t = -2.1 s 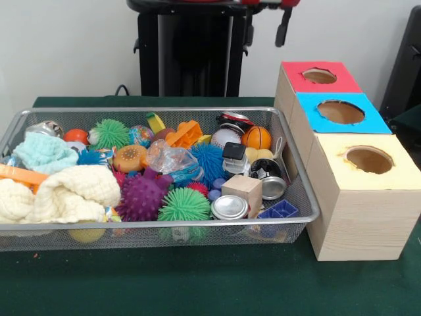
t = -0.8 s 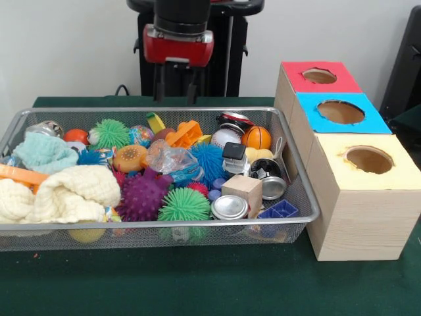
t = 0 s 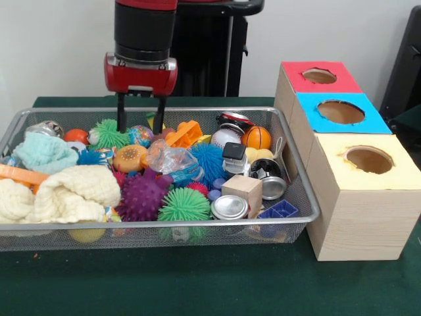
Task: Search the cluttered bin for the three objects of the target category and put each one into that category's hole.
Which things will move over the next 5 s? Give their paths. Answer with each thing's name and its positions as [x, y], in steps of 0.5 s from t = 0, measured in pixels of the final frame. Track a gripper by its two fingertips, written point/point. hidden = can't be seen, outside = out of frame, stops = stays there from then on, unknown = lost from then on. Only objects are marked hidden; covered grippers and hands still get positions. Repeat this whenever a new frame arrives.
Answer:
cream cloth: [58, 197] [58, 197] [58, 197] [58, 197] [58, 197] [58, 197] [57, 198] [56, 198] [51, 198] [55, 195] [72, 188]
crushed clear plastic bottle: [174, 163] [174, 163] [174, 163] [174, 163] [174, 163] [174, 163] [174, 163] [174, 163] [174, 163] [176, 163] [184, 163]
purple spiky ball: [142, 196] [142, 196] [142, 196] [142, 196] [142, 196] [142, 196] [142, 196] [142, 196] [142, 196] [143, 196] [151, 193]
gripper: [148, 137]/[122, 136] [143, 152]/[114, 151] [128, 169]/[96, 167] [86, 178]/[52, 176] [79, 179]/[47, 176] [89, 188]/[59, 187] [101, 200]/[74, 201] [93, 206]/[67, 207] [73, 206]/[73, 206] [87, 200]/[87, 200] [135, 178]/[135, 178]

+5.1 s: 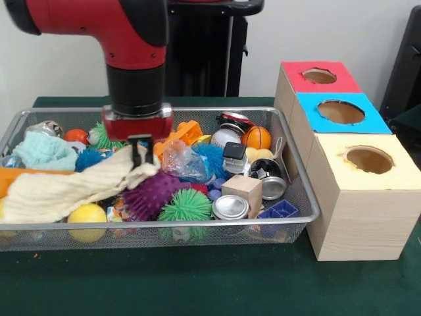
cream cloth: [76, 186] [140, 163] [166, 145] [172, 140] stops
crumpled polka-dot paper: [122, 216] [134, 213] stops
crushed clear plastic bottle: [186, 163] [221, 146] [236, 142] [234, 143] stops
purple spiky ball: [152, 193] [169, 179] [164, 182] [162, 184] stops
yellow tennis ball: [87, 223] [105, 223] stops
small bottle with black cap: [235, 159] [240, 159] [247, 164] stops
gripper: [141, 175]/[141, 175] [197, 150]/[197, 150] [226, 126]/[226, 126] [223, 123]/[223, 123] [227, 121]/[205, 124] [223, 121]/[200, 124] [204, 120]/[179, 122] [171, 139]/[143, 140] [152, 163]/[124, 164] [147, 182]/[120, 183] [147, 191]/[121, 192]

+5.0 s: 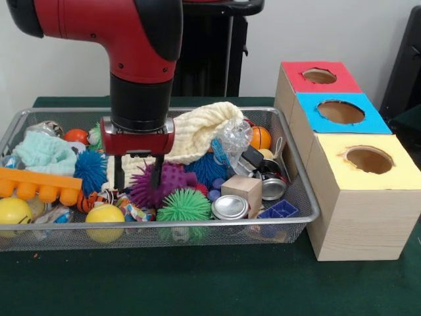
gripper: [147, 191]/[121, 193] [140, 208]/[115, 210] [139, 210]/[114, 212] [140, 210]/[115, 212] [146, 209]/[120, 211] [145, 208]/[118, 210] [144, 218]/[115, 219] [137, 218]/[110, 218] [136, 218]/[109, 218] [142, 217]/[115, 216] [160, 213]/[133, 212]

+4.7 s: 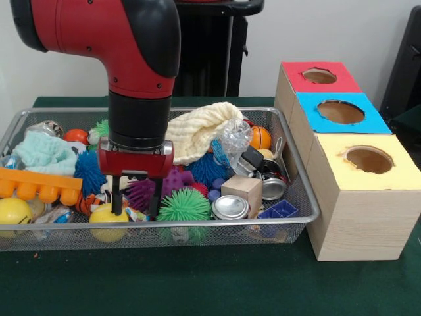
gripper: [145, 217]/[118, 216] [162, 213]/[134, 211] [156, 210]/[129, 208] [145, 210]/[119, 207] [145, 215]/[119, 212] [153, 218]/[127, 215] [156, 220]/[130, 216] [159, 222]/[134, 219] [160, 224]/[135, 220] [148, 218]/[125, 213] [133, 213]/[110, 207]

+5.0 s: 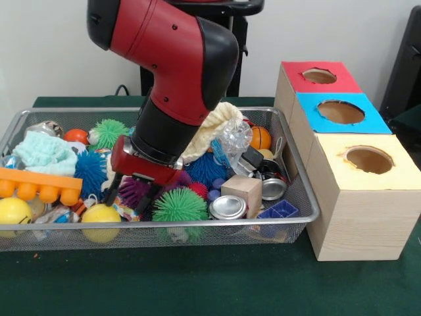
crumpled polka-dot paper: [126, 213] [122, 211] [120, 210] [125, 209] [127, 213] [126, 220] [123, 222] [121, 222] [119, 221] stops
purple spiky ball: [149, 188] [150, 188] [152, 188] [159, 186] [160, 186] [159, 190] [158, 192] [157, 193] [155, 192] stops
yellow tennis ball: [101, 223] [97, 223] [94, 223] [95, 223] [95, 223] [95, 223] [94, 223] [93, 223] stops
gripper: [133, 213]/[110, 207] [116, 210]/[92, 203] [124, 209]/[102, 201] [144, 209]/[124, 201] [148, 216]/[126, 208] [149, 225]/[126, 218] [134, 227]/[133, 227] [131, 226]/[131, 226] [141, 228]/[117, 222] stops

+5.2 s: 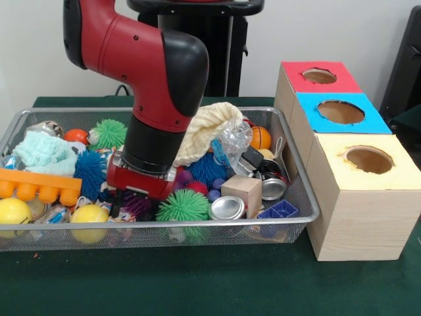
crumpled polka-dot paper: [117, 221] [115, 223] [109, 225] [108, 225] [109, 210] [109, 186] [111, 172] [140, 151] [193, 130] [259, 110] [303, 96]
yellow tennis ball: [89, 224] [88, 224] [86, 223] [84, 222] [84, 221] [108, 223] [116, 223] [111, 223] stops
gripper: [136, 230]/[112, 224] [133, 232]/[109, 226] [116, 236]/[116, 236] [115, 234]/[115, 234] [119, 205]/[119, 205] [119, 181]/[119, 181] [123, 166]/[123, 166] [158, 141]/[158, 141] [213, 122]/[213, 122] [279, 100]/[279, 100] [324, 87]/[324, 87]

